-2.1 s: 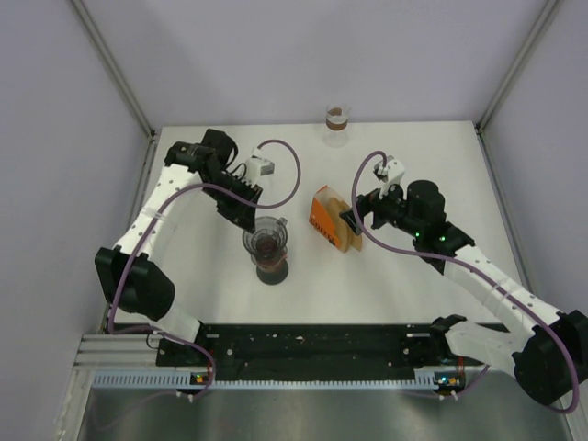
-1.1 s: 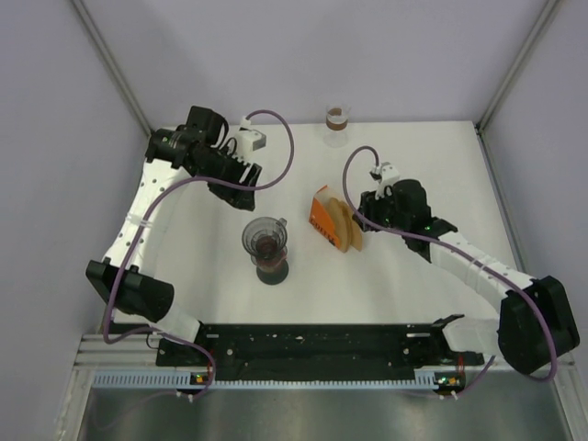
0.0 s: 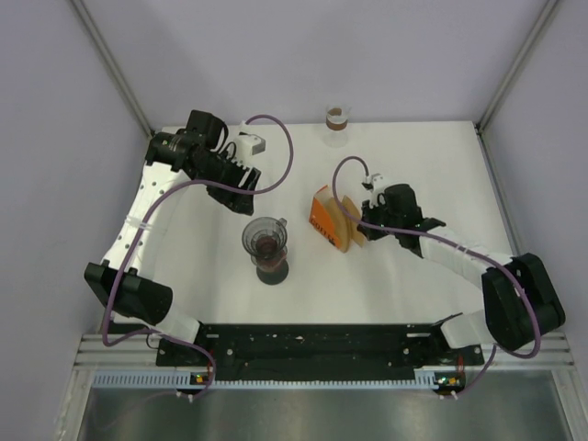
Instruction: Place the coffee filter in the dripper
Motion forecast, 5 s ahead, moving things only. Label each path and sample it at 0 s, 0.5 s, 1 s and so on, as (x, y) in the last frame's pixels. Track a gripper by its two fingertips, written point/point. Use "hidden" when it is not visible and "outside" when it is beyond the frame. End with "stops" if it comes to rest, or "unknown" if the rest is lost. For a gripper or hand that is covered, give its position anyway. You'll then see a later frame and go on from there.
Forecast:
brown paper coffee filter: (355, 221) (346, 191) (313, 216) (316, 163) (312, 138) (306, 141) (303, 144) (309, 150) (308, 181) (308, 207) (311, 223)
robot's left gripper: (237, 202)/(252, 213) (235, 188)/(254, 201) (247, 168)/(269, 184) (244, 159)/(265, 182) (280, 135)/(300, 148) (292, 122)/(321, 132) (302, 126)/(310, 128) (306, 137)/(306, 137) (303, 166)/(303, 166) (306, 200)/(306, 200) (293, 193)/(299, 214)
robot's right gripper: (359, 227)/(359, 227) (356, 202)/(356, 202) (327, 212)/(327, 212) (311, 176)/(311, 175) (326, 141)/(326, 141) (310, 147)/(310, 147) (305, 153)/(305, 153) (294, 169)/(312, 157) (324, 199)/(342, 167) (312, 217)/(312, 192) (311, 225)/(311, 225)

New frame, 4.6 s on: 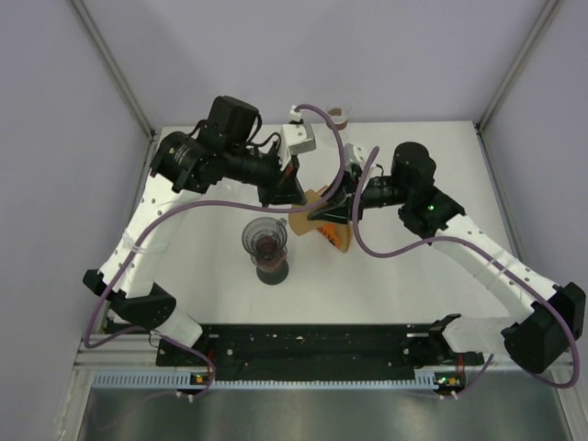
brown paper coffee filter: (308, 213) (312, 227) (315, 234) stops
robot's left gripper: (306, 201)/(306, 201) (289, 198)/(292, 212) (297, 215)/(298, 221) (301, 220)/(301, 227) (300, 220)/(301, 227) (301, 224)/(301, 224) (299, 220)/(299, 220) (297, 218)/(297, 218) (301, 217)/(302, 223) stops
robot's right gripper: (307, 214)/(307, 209) (312, 229)/(312, 229) stops

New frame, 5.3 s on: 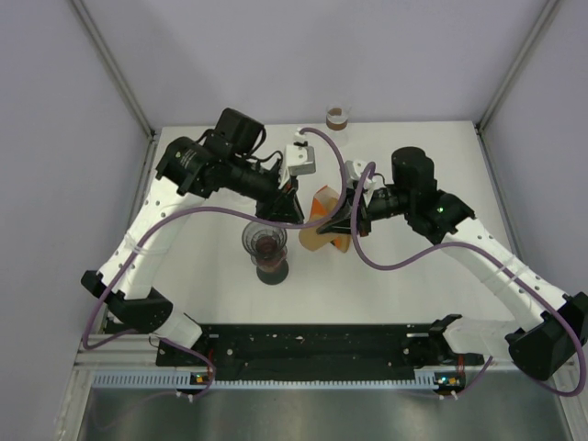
robot's left gripper: (303, 219)/(303, 222) (303, 222)/(303, 228) (301, 226)/(301, 229) (298, 230)/(298, 231) (296, 229)/(296, 232) (297, 227)/(298, 231) (293, 220)/(296, 231) (296, 220)/(297, 224) (298, 222)/(298, 222) (298, 216)/(298, 216) (300, 217)/(300, 217)

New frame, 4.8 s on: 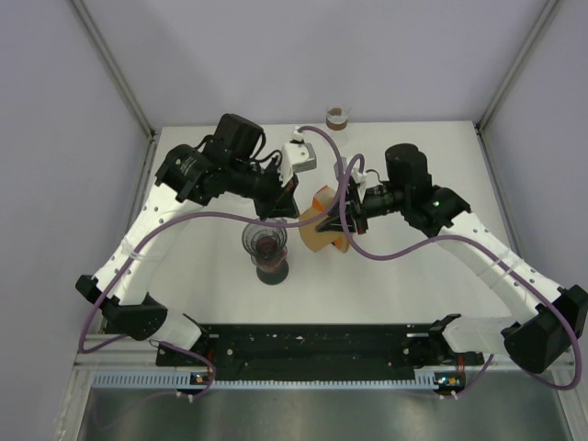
brown paper coffee filter: (317, 230) (317, 232) (318, 231) (319, 230) (317, 216) (317, 178) (314, 168) (309, 163) (313, 172) (320, 185) (321, 193)
robot's left gripper: (298, 215)/(298, 215) (302, 221)/(302, 221) (301, 225)/(302, 229) (302, 229)/(302, 229) (288, 191)/(289, 191) (280, 170)/(292, 192) (298, 177)/(302, 187) (295, 177)/(295, 177) (281, 189)/(281, 189) (284, 170)/(295, 198) (274, 166)/(291, 190)
robot's right gripper: (315, 228)/(315, 228) (315, 228)/(315, 228) (316, 227)/(315, 227) (316, 227)/(316, 227) (316, 220)/(316, 220) (316, 172)/(316, 172) (310, 166)/(310, 166) (310, 189)/(313, 162) (299, 187)/(299, 187) (320, 191)/(320, 191) (325, 199)/(325, 199)

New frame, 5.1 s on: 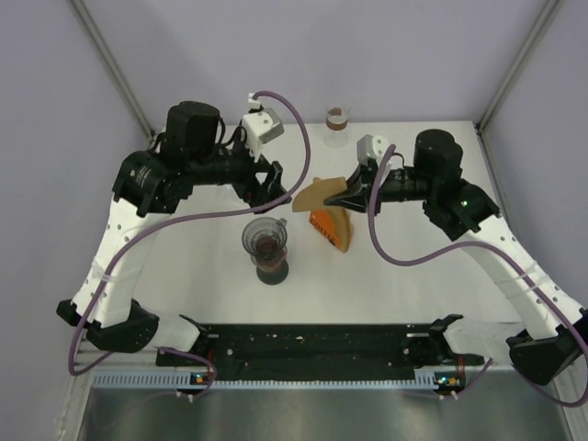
brown paper coffee filter: (321, 195) (317, 207) (322, 213) stops
robot's left gripper: (272, 169)/(291, 197) (288, 176)/(296, 198) (293, 188)/(297, 210) (304, 178)/(308, 198) (317, 190)/(318, 202) (316, 191)/(316, 195) (316, 193)/(317, 202) (317, 198)/(317, 198) (320, 207)/(320, 207) (320, 209)/(320, 209) (321, 208)/(322, 212)
robot's right gripper: (324, 200)/(324, 199) (322, 211)/(322, 211) (327, 217)/(327, 216) (325, 217)/(325, 217) (325, 217)/(325, 216) (325, 216)/(325, 215) stops

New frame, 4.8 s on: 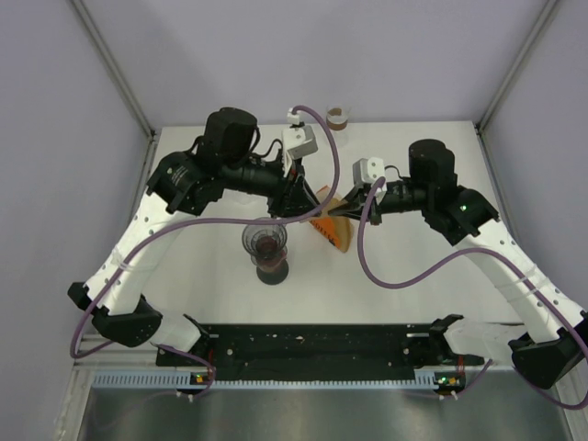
robot's left gripper: (320, 207)/(321, 212) (317, 200)/(318, 203) (317, 200)/(317, 200) (319, 203)/(319, 205) (319, 204)/(320, 209) (321, 206)/(322, 210) (320, 209)/(320, 209) (319, 201)/(319, 204) stops

